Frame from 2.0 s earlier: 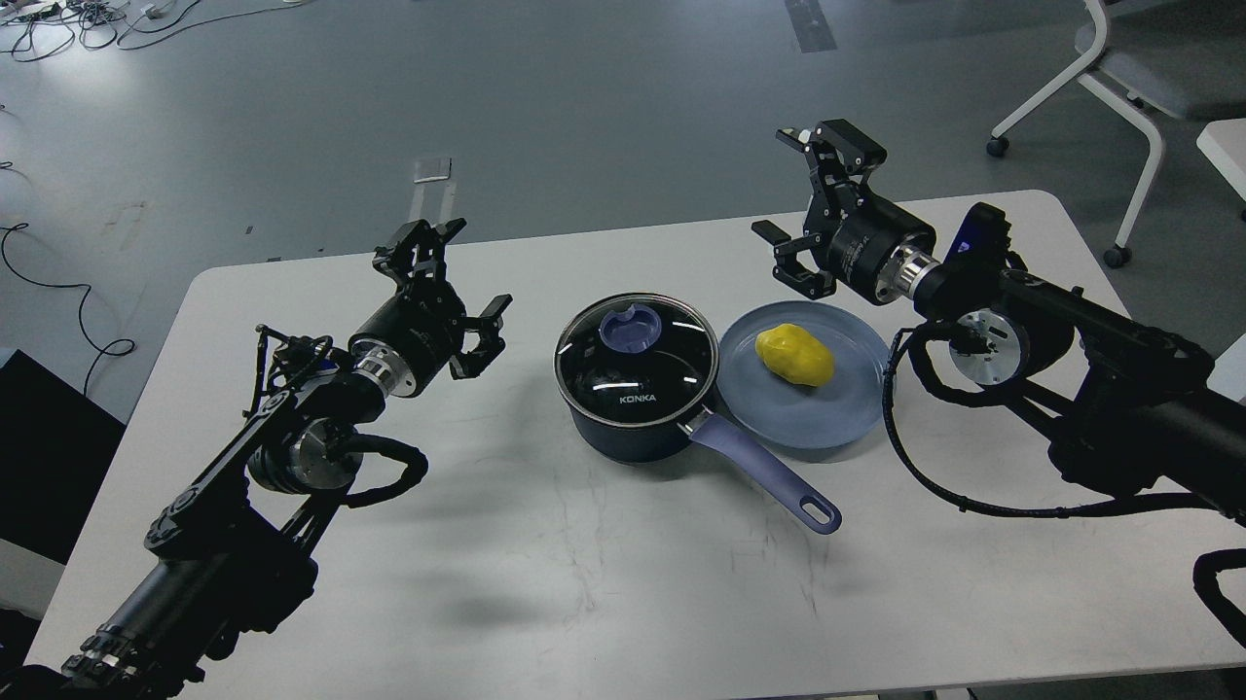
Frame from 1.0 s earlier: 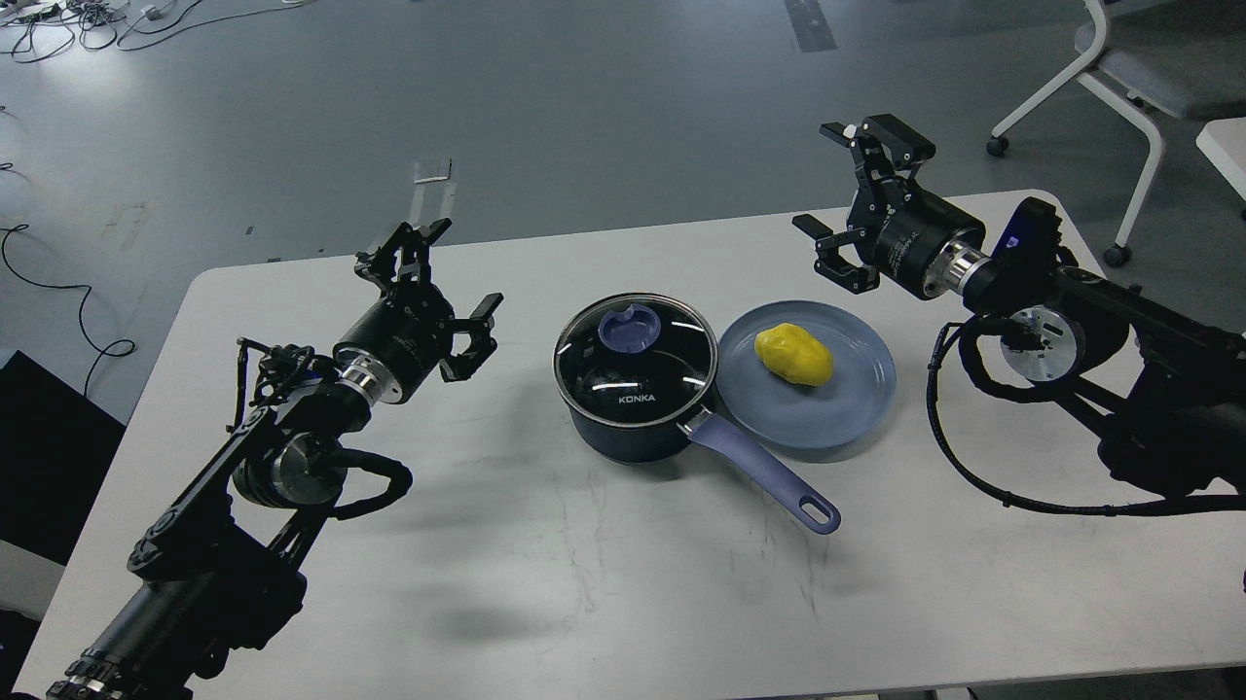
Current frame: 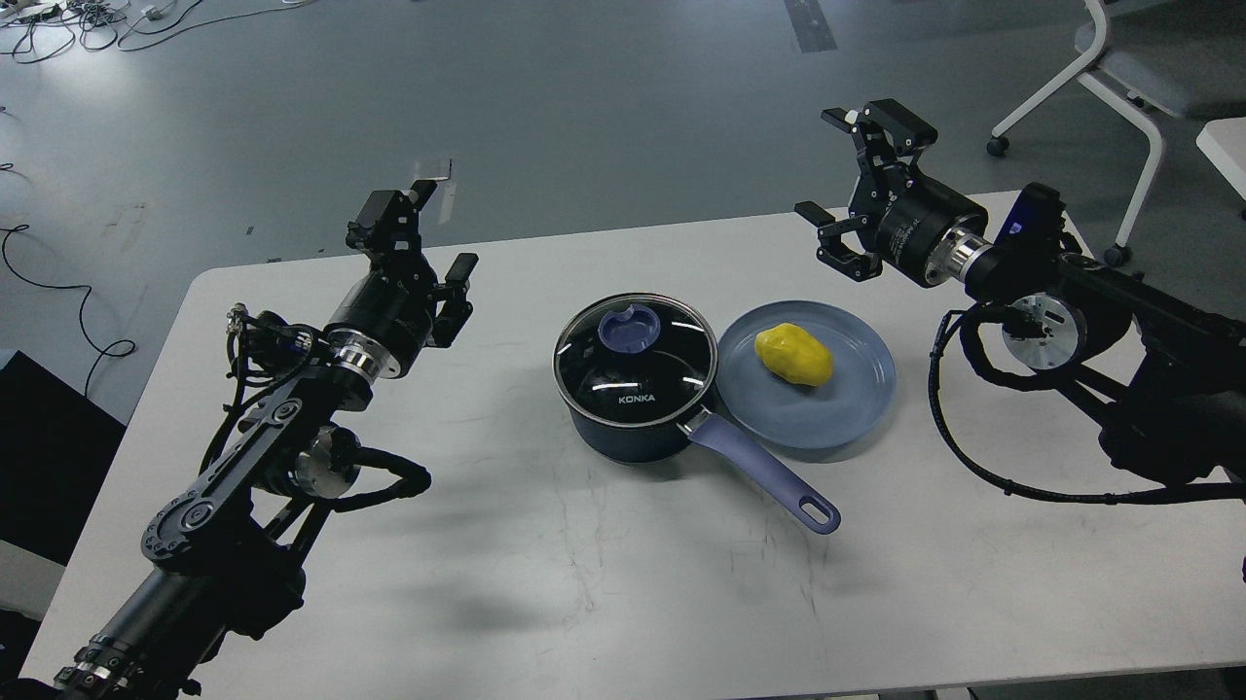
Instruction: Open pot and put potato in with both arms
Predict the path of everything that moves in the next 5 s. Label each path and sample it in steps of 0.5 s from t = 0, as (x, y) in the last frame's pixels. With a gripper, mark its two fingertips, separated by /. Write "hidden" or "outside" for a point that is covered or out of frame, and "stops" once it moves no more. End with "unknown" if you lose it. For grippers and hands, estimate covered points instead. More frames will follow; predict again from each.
glass lid with blue knob: (635, 356) (635, 356) (635, 356) (635, 356) (637, 356) (637, 356) (646, 361) (614, 348) (520, 307) (409, 340) (352, 429)
robot's left gripper: (422, 172)/(459, 239) (568, 172)/(507, 168) (690, 294)/(635, 226) (713, 332)/(664, 266) (698, 340)/(649, 280) (687, 355)/(639, 297) (688, 355)/(657, 316) (682, 336)/(664, 313) (609, 224)/(587, 203) (403, 334)/(381, 322) (360, 391)/(337, 385)
robot's right gripper: (835, 113)/(806, 198) (885, 122)/(852, 204) (901, 122)/(866, 203) (920, 122)/(883, 204) (925, 123)/(886, 204) (933, 126)/(893, 206) (932, 127)/(892, 208) (929, 128)/(889, 209) (926, 126)/(886, 207) (920, 129)/(881, 210) (910, 137)/(875, 218)

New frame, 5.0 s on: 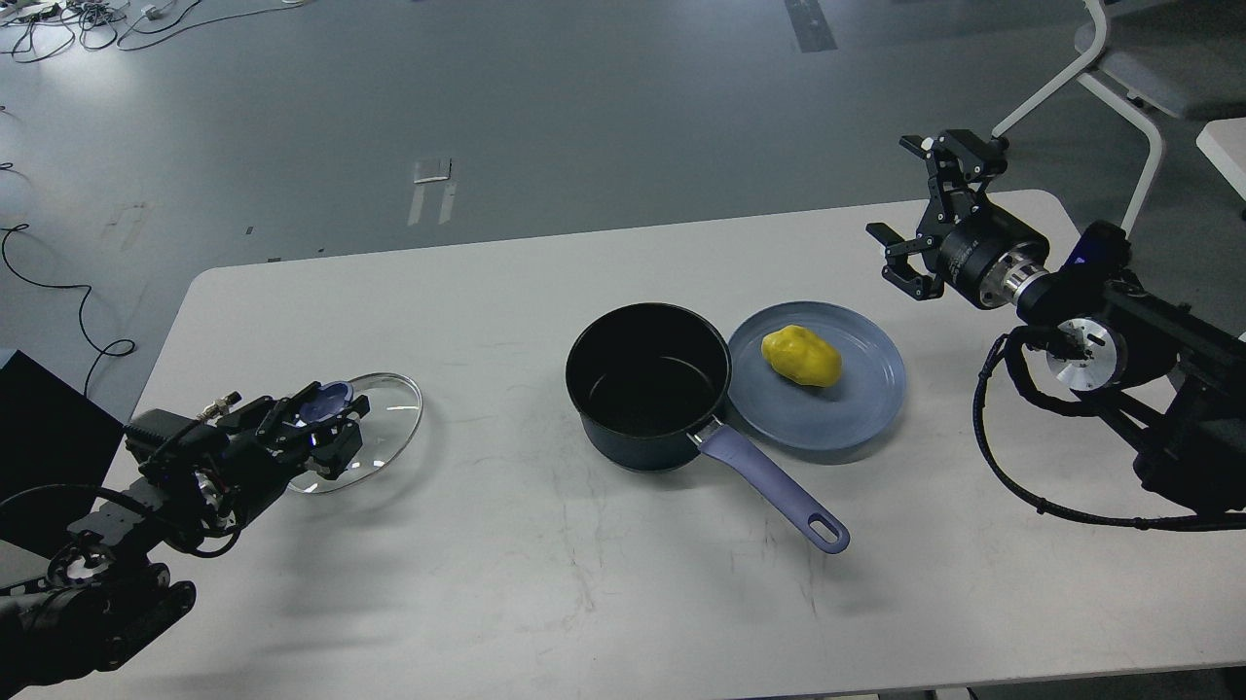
glass lid with blue knob: (350, 432) (376, 441) stops
yellow potato: (802, 356) (802, 356) (802, 356) (802, 356) (802, 356) (802, 356) (802, 356) (798, 352) (775, 322) (642, 273) (649, 347)
robot's left gripper: (360, 392)/(338, 385) (389, 429)/(356, 419) (409, 435)/(350, 417) (401, 284)/(347, 289) (289, 78)/(312, 158) (330, 129)/(360, 209) (305, 112)/(342, 192) (296, 111)/(332, 191) stops
robot's right gripper: (910, 137)/(875, 218) (911, 139)/(877, 219) (911, 141)/(876, 221) (905, 146)/(874, 225) (801, 178)/(825, 223) (808, 314)/(857, 289) (799, 337)/(843, 305) (791, 370)/(810, 350) (771, 314)/(779, 305) (636, 294)/(645, 277) (637, 350)/(672, 287)

